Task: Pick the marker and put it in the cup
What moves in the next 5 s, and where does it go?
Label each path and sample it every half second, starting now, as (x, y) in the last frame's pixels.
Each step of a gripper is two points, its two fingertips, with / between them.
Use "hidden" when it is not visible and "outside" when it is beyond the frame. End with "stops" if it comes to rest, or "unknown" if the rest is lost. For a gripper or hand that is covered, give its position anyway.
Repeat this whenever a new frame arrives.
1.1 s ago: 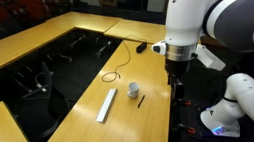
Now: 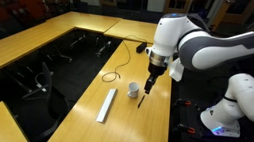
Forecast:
black marker pen: (141, 101) (141, 101) (141, 101) (141, 101) (141, 101) (141, 101) (142, 102) (143, 102) (140, 96) hidden hidden
gripper: (153, 82)/(147, 93) (147, 86)/(138, 91) (153, 88)/(143, 91) (154, 89)/(144, 91) (157, 93)/(146, 93) (154, 96)/(143, 96) (148, 98)/(141, 97) (144, 98)/(143, 98) (140, 92)/(139, 91) (136, 80)/(135, 80) (133, 71)/(132, 71)

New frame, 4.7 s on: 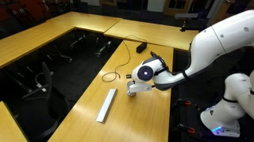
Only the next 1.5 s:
gripper: (134, 77)/(133, 77) (134, 70)/(132, 70) (133, 76)/(131, 76) (135, 76)/(129, 77)

